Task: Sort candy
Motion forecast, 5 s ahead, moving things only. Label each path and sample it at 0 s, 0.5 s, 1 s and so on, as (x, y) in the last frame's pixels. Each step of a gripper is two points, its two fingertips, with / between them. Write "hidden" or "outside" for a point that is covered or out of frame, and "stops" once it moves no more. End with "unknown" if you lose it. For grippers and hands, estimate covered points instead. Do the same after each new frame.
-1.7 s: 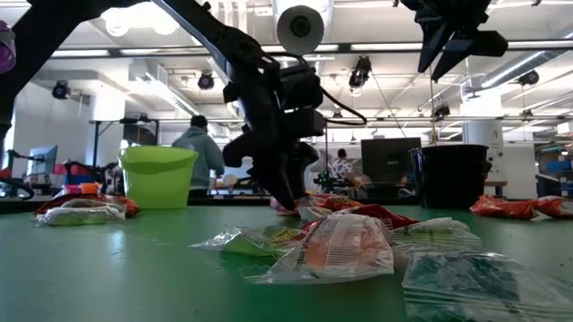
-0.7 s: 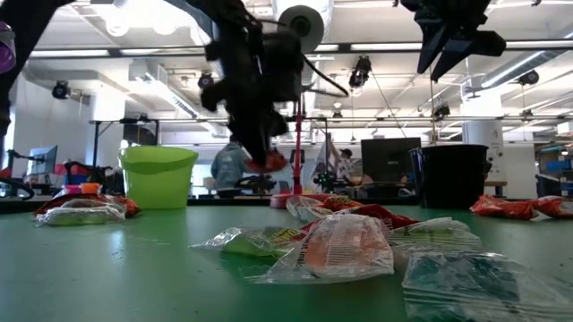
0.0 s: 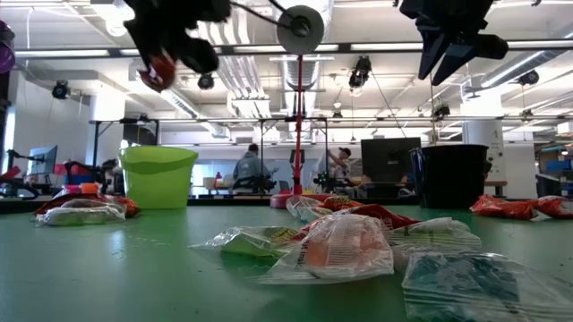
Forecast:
robot's left gripper: (153, 79)/(153, 79) outside outside outside (30, 12)/outside (92, 2)/outside outside stops
robot's right gripper: (422, 81)/(433, 86) (422, 81)/(433, 86) (423, 81)/(433, 86) (426, 80)/(434, 85) (428, 77)/(436, 84) (444, 112)/(455, 116) (452, 149)/(464, 150) (478, 175)/(491, 173) (505, 186)/(520, 182) (514, 210)/(528, 206) (515, 227)/(525, 225)

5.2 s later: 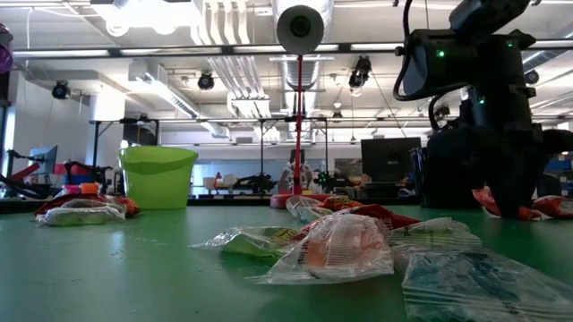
orange candy packet: (507, 206) (428, 135) (348, 63) (292, 21) (284, 17) hidden hidden hidden hidden hidden hidden
robot's right gripper: (517, 224)/(519, 224) (441, 152)/(441, 152) (344, 62)/(344, 63) (293, 25)/(293, 26) (287, 16)/(287, 16) (283, 1)/(283, 2) outside outside outside outside outside

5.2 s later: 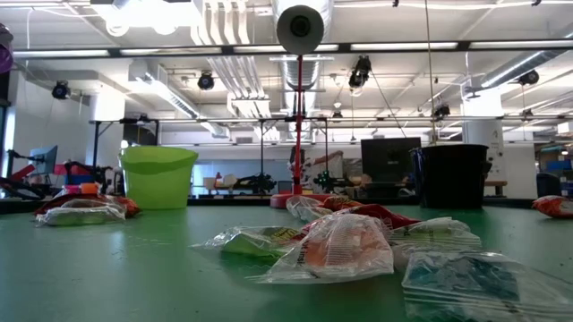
robot's right gripper: outside outside outside outside (311, 67)/(324, 78) (335, 158)/(351, 158) (343, 139)/(362, 148) (310, 115)/(330, 132) (325, 84)/(333, 112) (361, 152)/(342, 169) (365, 238)/(344, 234)

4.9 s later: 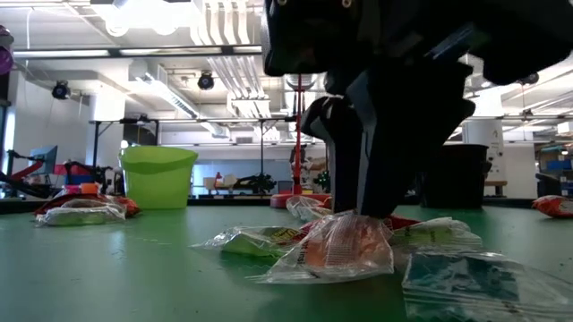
red Skittles packet: (363, 221) (365, 219) (342, 112) (358, 71) (382, 87) (392, 102) (390, 105) (390, 102) (400, 102) (418, 105) (436, 109)
robot's left gripper: outside outside outside outside outside outside outside outside (107, 11)/(117, 15) (98, 8)/(108, 13) (96, 9)/(106, 14)
robot's right gripper: (365, 222)/(345, 221) (350, 226)/(348, 225) (308, 69)/(308, 69) (362, 66)/(362, 66) (378, 88)/(379, 88) (393, 105)/(394, 105) (388, 103)/(389, 103) (387, 101)/(387, 100) (404, 97)/(404, 97) (420, 103)/(420, 103) (431, 108)/(431, 108)

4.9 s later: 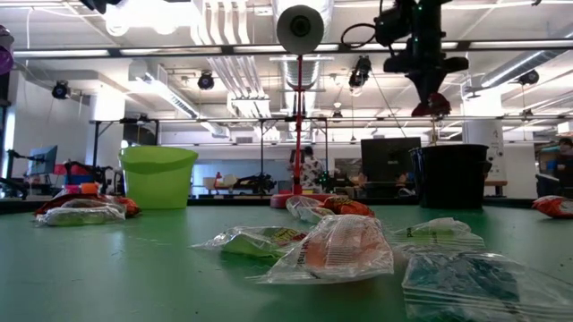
red Skittles packet: (432, 106) (443, 116) (446, 119) (444, 120) hidden hidden hidden hidden hidden hidden hidden
robot's left gripper: (96, 9)/(105, 13) (100, 11)/(109, 15) (102, 9)/(111, 13) (101, 6)/(110, 10) outside/(109, 4) (115, 6)/(123, 9) (157, 21)/(161, 18) (168, 43)/(168, 37) (137, 101)/(133, 96) (123, 153)/(117, 149) (123, 168)/(116, 164)
robot's right gripper: (429, 106)/(429, 106) (441, 118)/(441, 117) (440, 118)/(441, 118) (439, 120)/(440, 120) (437, 120)/(444, 121) (422, 118)/(431, 120) (416, 118)/(425, 120) (416, 118)/(424, 120) (416, 117)/(424, 119) (412, 115)/(419, 117) (412, 115)/(419, 117)

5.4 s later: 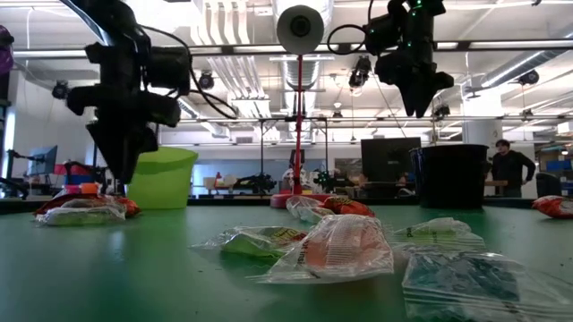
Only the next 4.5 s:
orange candy packet: (115, 207) (115, 207) (119, 197) (114, 146) (98, 35) hidden hidden hidden hidden hidden
robot's left gripper: (127, 182)/(121, 179) (122, 202)/(116, 199) (120, 211)/(117, 210) (118, 171)/(118, 171) (100, 29)/(100, 29) outside outside outside outside outside
robot's right gripper: (411, 115)/(419, 117) (412, 114)/(420, 117) (412, 114)/(420, 116) (412, 114)/(420, 117) (412, 114)/(420, 116) (419, 112)/(427, 114) (416, 105)/(424, 109) (417, 90)/(425, 96) (428, 70)/(435, 79) (490, 55)/(494, 66)

